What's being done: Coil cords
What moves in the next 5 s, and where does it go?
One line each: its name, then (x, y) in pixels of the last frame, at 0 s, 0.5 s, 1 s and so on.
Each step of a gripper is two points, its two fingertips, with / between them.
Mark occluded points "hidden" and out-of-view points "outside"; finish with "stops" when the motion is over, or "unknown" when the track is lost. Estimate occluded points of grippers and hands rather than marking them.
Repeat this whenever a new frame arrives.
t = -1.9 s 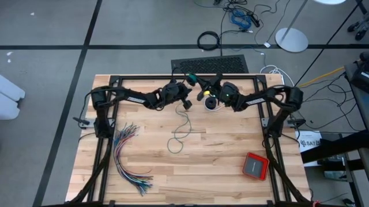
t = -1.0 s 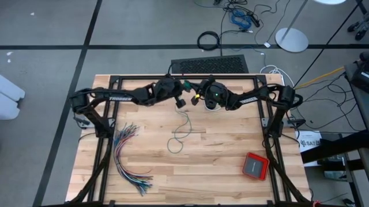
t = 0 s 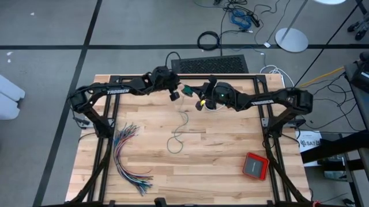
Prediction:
spool of green wire: (187, 91) (189, 89) (190, 87) (190, 84) (190, 83) (190, 82) (189, 84) (190, 88) (191, 94) stops
robot's left gripper: (180, 81)/(180, 84) (181, 85)/(182, 88) (177, 86)/(179, 89) (174, 86)/(176, 88) (176, 87)/(176, 87) (191, 89)/(191, 89) (193, 91)/(193, 91) (191, 91)/(191, 91) (184, 85)/(184, 85) (179, 97)/(179, 97) (179, 103)/(180, 105)
robot's right gripper: (191, 88)/(191, 88) (193, 86)/(193, 86) (195, 82)/(195, 82) (195, 81)/(195, 81) (195, 79)/(195, 79) (195, 78)/(195, 78) (193, 81)/(193, 81) (193, 86)/(193, 86) (193, 92)/(193, 92) stops

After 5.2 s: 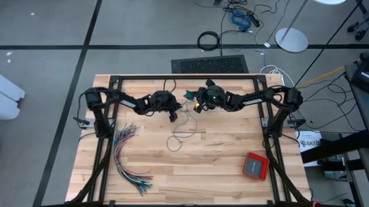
spool of green wire: (189, 95) (188, 95) (188, 95) (188, 95) (188, 95) (188, 95) (187, 97) (184, 95) (183, 92) (183, 87) (185, 86)
robot's left gripper: (181, 105)/(182, 107) (184, 105)/(185, 106) (186, 103)/(187, 104) (185, 99)/(186, 101) (185, 98)/(185, 98) (180, 93)/(180, 93) (182, 87)/(182, 87) (174, 86)/(174, 86) (181, 88)/(181, 88) (187, 83)/(187, 83) (191, 87)/(191, 87)
robot's right gripper: (192, 93)/(192, 93) (192, 93)/(192, 93) (191, 92)/(191, 92) (191, 93)/(191, 93) (191, 93)/(191, 93) (191, 93)/(191, 93) (190, 94)/(190, 94) (188, 94)/(188, 94) (185, 89)/(185, 89) (187, 81)/(187, 81) (189, 80)/(189, 80)

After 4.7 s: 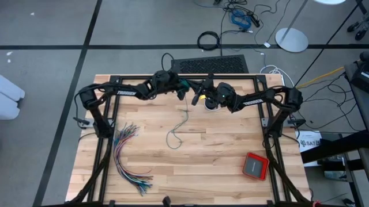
robot's left gripper: (188, 83)/(188, 83) (193, 87)/(193, 87) (190, 90)/(191, 92) (186, 96)/(188, 98) (180, 96)/(182, 98) (182, 96)/(184, 98) (182, 98)/(183, 98) (190, 99)/(190, 99) (195, 98)/(195, 98) stops

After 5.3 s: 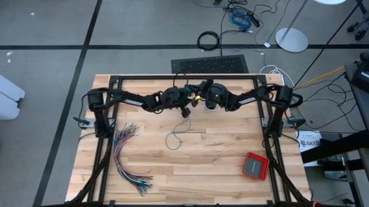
spool of green wire: (188, 90) (188, 95) (189, 98) (190, 96) (191, 92) stops
thin green cord: (181, 123) (180, 124) (179, 124) (179, 123) (178, 120) (177, 117) (177, 116) (178, 114) (179, 110) (181, 107) (182, 106)
robot's left gripper: (192, 100)/(192, 100) (186, 95)/(186, 95) (182, 93)/(182, 93) (184, 92)/(184, 93) (182, 91)/(183, 93) (176, 94)/(177, 96) (174, 96)/(175, 98) (173, 99)/(174, 100) (182, 94)/(182, 94) (189, 94)/(189, 94) (188, 89)/(188, 89)
robot's right gripper: (189, 85)/(189, 85) (190, 88)/(190, 88) (189, 94)/(189, 94) (192, 91)/(192, 91) (193, 87)/(193, 87) stops

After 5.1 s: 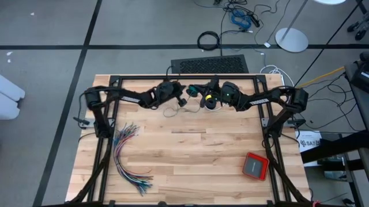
spool of green wire: (192, 91) (192, 92) (191, 89) (195, 79) (195, 75) (192, 82) (190, 88) (190, 91) (190, 89) (191, 85) (193, 81)
thin green cord: (182, 106) (186, 92) (185, 97) (190, 96) (192, 99) (189, 104) (188, 106) (187, 106) (186, 104) (188, 99) (188, 95)
robot's left gripper: (187, 87)/(187, 87) (174, 71)/(174, 71) (178, 82)/(178, 82) (191, 84)/(191, 84) (198, 89)/(198, 89) (199, 92)/(199, 92) (191, 85)/(191, 85) (184, 84)/(184, 84) (185, 87)/(186, 89) (183, 88)/(184, 91) (182, 86)/(183, 88)
robot's right gripper: (194, 85)/(194, 85) (194, 86)/(194, 86) (194, 83)/(194, 83) (199, 72)/(199, 72) (200, 69)/(200, 69) (196, 75)/(196, 75) (193, 83)/(193, 83) (191, 87)/(191, 87) (193, 83)/(193, 83) (193, 81)/(193, 81) (196, 76)/(196, 76)

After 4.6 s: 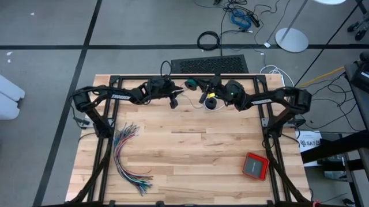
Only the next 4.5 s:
robot's left gripper: (183, 88)/(184, 91) (182, 86)/(183, 88) (183, 86)/(183, 86) (189, 85)/(189, 85) (195, 87)/(195, 87) (193, 91)/(194, 93) (181, 94)/(182, 97) (181, 101)/(181, 103) (182, 98)/(184, 101) (188, 101)/(189, 103)

